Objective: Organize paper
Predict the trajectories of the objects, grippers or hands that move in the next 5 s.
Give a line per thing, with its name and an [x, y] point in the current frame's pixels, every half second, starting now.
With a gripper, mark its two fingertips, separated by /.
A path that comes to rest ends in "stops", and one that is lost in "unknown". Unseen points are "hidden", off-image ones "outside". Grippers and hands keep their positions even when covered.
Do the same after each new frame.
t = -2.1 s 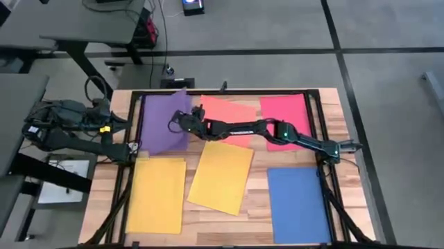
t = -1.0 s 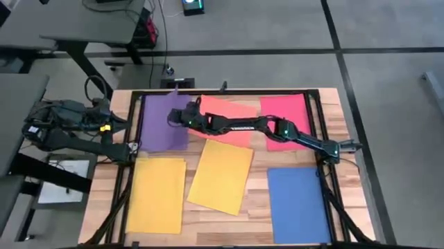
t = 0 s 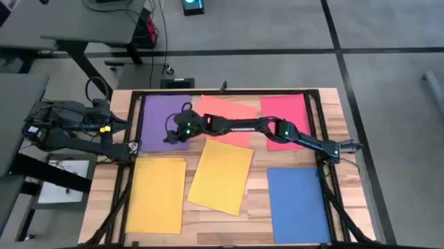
left gripper: [131, 123]/[130, 126] [131, 123]/[130, 126] [131, 123]/[130, 126] [130, 124]/[129, 126] [134, 123]/[133, 126] [161, 133]/[158, 138] [179, 118]/[173, 123] [191, 104]/[184, 109] [194, 104]/[186, 109] [194, 104]/[185, 109] [190, 106]/[182, 111]
right gripper: [164, 139]/[169, 143] [169, 145]/[173, 149] [174, 151]/[178, 155] [176, 155]/[181, 159] [184, 129]/[188, 132] [210, 107]/[216, 110] [217, 104]/[222, 108] [222, 101]/[228, 104] [226, 102]/[232, 105] stops

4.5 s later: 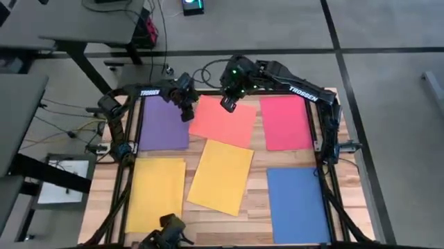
left gripper: [194, 104]/[185, 109] [190, 106]/[182, 111] [187, 108]/[179, 114] [184, 110]/[176, 116] [166, 133]/[160, 139] [163, 144]/[159, 150] [164, 145]/[161, 151] [164, 142]/[160, 149] [164, 140]/[160, 146] [167, 134]/[162, 140] [180, 121]/[174, 127]
right gripper: [228, 101]/[233, 104] [229, 102]/[234, 105] [230, 103]/[235, 106] [231, 104]/[237, 107] [232, 105]/[237, 109] [231, 106]/[236, 109] [230, 109]/[236, 112] [230, 108]/[236, 112] [231, 108]/[237, 112] [235, 110]/[240, 114] [239, 116]/[244, 120]

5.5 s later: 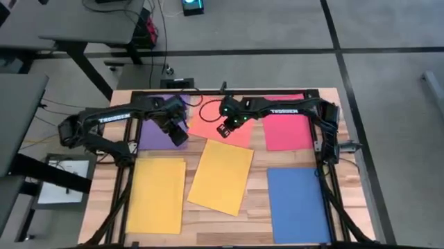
yellow paper sheet: [221, 177] [221, 177] [221, 177] [221, 177] [221, 177] [221, 177] [221, 178] [219, 178] [215, 179] stops
left gripper: [182, 125]/[176, 131] [175, 122]/[169, 128] [174, 122]/[168, 129] [174, 122]/[168, 129] [177, 120]/[171, 126] [191, 134]/[186, 139] [205, 148]/[201, 152] [211, 154]/[208, 158] [212, 155]/[209, 158] [213, 159]/[210, 162] [215, 161]/[212, 164]
right gripper: [224, 125]/[230, 129] [225, 133]/[230, 137] [232, 132]/[237, 134] [232, 128]/[237, 131] [236, 121]/[241, 124] [240, 137]/[243, 144] [243, 153]/[245, 163] [243, 159]/[244, 170] [239, 160]/[240, 171] [237, 159]/[239, 170] [236, 161]/[237, 168]

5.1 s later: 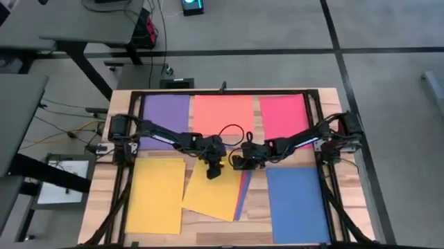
yellow paper sheet: [214, 182] [214, 182] [214, 179] [200, 186] [157, 185] [151, 193] [156, 194] stops
left gripper: [216, 161]/[213, 165] [215, 158]/[212, 161] [189, 140]/[186, 143] [155, 131]/[153, 134] [132, 127]/[131, 130] stops
right gripper: [235, 161]/[237, 168] [234, 163]/[234, 166] [229, 162]/[230, 164] [198, 171]/[198, 173] [153, 173]/[154, 175] [158, 177]/[158, 179] [166, 174]/[167, 176] [165, 174]/[165, 177] [167, 172]/[168, 179] [174, 171]/[176, 181] [176, 176]/[181, 184]

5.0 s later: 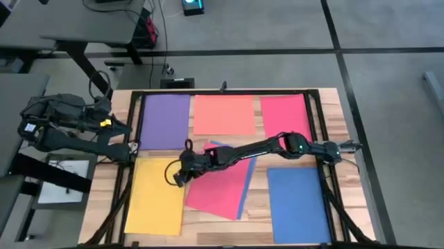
left gripper: [132, 129]/[131, 131] [132, 129]/[130, 131] [132, 129]/[131, 131] [132, 128]/[131, 131] [144, 131]/[142, 133] [181, 161]/[179, 164] [191, 170]/[189, 173] [201, 180]/[198, 183] [207, 185]/[205, 187] stops
right gripper: [176, 176]/[181, 184] [186, 193]/[192, 196] [187, 191]/[193, 195] [185, 183]/[191, 186] [202, 165]/[208, 169] [231, 158]/[237, 161] [236, 156]/[243, 160] stops

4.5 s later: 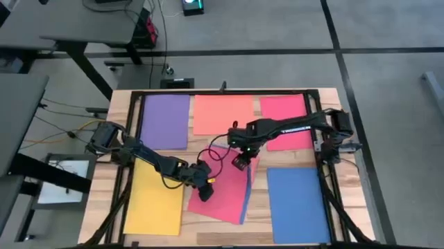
left gripper: [207, 185]/[205, 188] [207, 185]/[205, 188] [207, 185]/[205, 188] [207, 185]/[205, 188] [207, 185]/[205, 188] [207, 185]/[205, 188] [207, 185]/[205, 188] [207, 186]/[205, 189] [209, 184]/[206, 186] [210, 177]/[207, 180] [211, 174]/[208, 177]
right gripper: [238, 156]/[245, 160] [238, 156]/[245, 160] [242, 155]/[249, 160] [244, 154]/[252, 160] [243, 153]/[250, 159] [240, 154]/[247, 159] [241, 154]/[248, 158] [244, 161]/[252, 167] [243, 165]/[251, 171] [239, 166]/[248, 172] [236, 167]/[244, 173]

